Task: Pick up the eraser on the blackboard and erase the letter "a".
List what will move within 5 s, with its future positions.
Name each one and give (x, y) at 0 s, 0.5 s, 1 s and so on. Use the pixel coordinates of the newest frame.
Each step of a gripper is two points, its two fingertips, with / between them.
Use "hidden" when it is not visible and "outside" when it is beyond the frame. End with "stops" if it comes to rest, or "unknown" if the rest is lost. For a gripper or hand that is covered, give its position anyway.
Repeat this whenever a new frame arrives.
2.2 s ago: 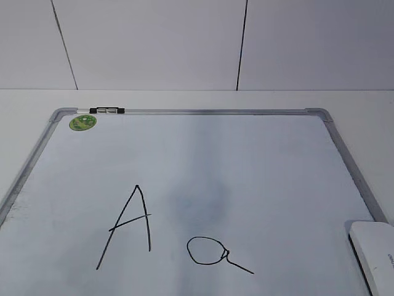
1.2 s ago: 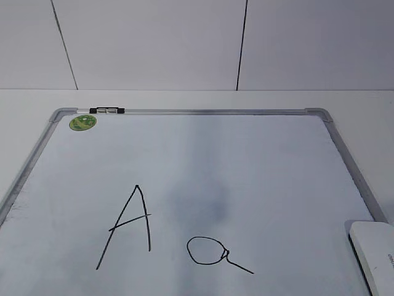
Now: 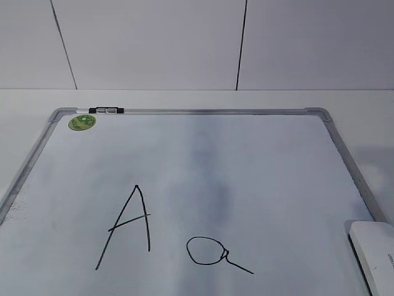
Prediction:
robot's left gripper: outside outside (12, 160)/(28, 161) (21, 169)/(36, 170) (25, 174)/(39, 175) (26, 173)/(39, 174) (25, 174)/(36, 174) (25, 174)/(35, 175) (25, 177)/(35, 178) (31, 178)/(32, 178) (31, 178)/(32, 178)

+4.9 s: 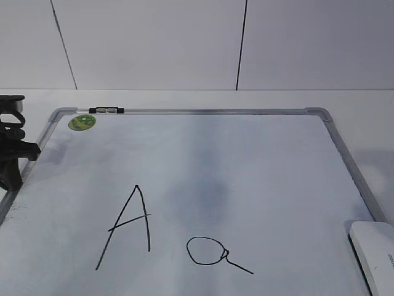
white board eraser: (382, 263) (382, 263) (382, 263) (382, 263) (382, 263) (382, 263) (382, 263) (383, 263) (374, 251) (333, 229) (287, 241)
robot's right gripper: outside outside outside (381, 262)/outside (370, 266)/outside (367, 274)/outside (369, 274)/outside (372, 276)/outside (380, 246)/outside (315, 223)/(353, 216) (272, 253)/(306, 242)

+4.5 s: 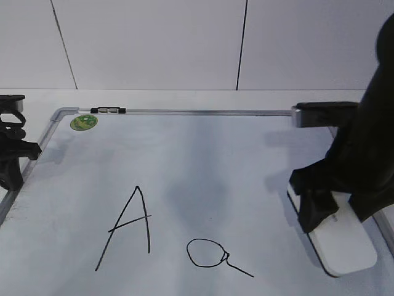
white board eraser: (332, 228) (285, 241) (238, 254) (225, 247) (239, 237) (254, 226) (215, 250) (197, 256) (201, 253) (233, 229) (265, 206)
robot's right gripper: (312, 225)/(350, 219) (270, 253)/(304, 242) (217, 263)/(252, 249) (189, 265)/(225, 250) (213, 242)/(249, 234) (237, 228)/(273, 224) (189, 258)/(225, 243) (171, 261)/(207, 243) (178, 260)/(214, 244) (211, 219)/(246, 216) (237, 201)/(270, 198)

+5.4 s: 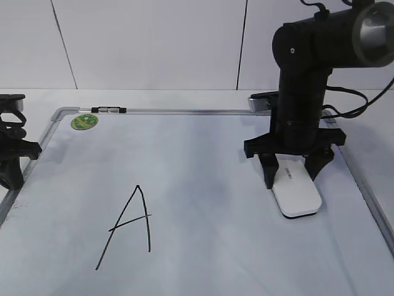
white board eraser: (292, 186) (325, 167) (343, 163) (345, 173) (348, 183) (350, 187) stops
robot's left gripper: (33, 176)/(33, 176) (32, 176)/(33, 176) (32, 177)/(33, 177) (32, 178)/(33, 178) (32, 178)/(33, 178) (32, 178)/(33, 178) (32, 178)/(33, 178) (32, 178)/(33, 178) (32, 178)/(33, 178) (27, 178)/(38, 178) (19, 153)/(36, 154)
robot's right gripper: (274, 183)/(306, 178) (307, 164)/(340, 162) (325, 161)/(357, 161) (338, 189)/(372, 189) (331, 180)/(363, 180) (333, 186)/(366, 185) (334, 186)/(366, 184) (334, 187)/(372, 186) (327, 147)/(363, 148) (324, 145)/(360, 147) (324, 144)/(359, 146)

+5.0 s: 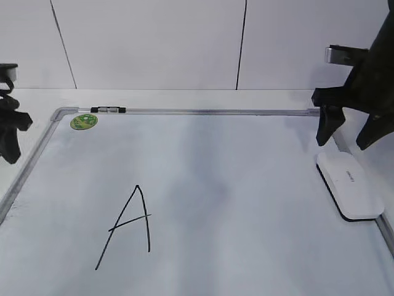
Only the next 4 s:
robot's left gripper: (19, 153)/(36, 154) outside/(11, 137) outside outside outside stops
robot's right gripper: (324, 144)/(359, 146) (337, 107)/(375, 110) (393, 90)/outside outside (232, 89)/outside outside stops

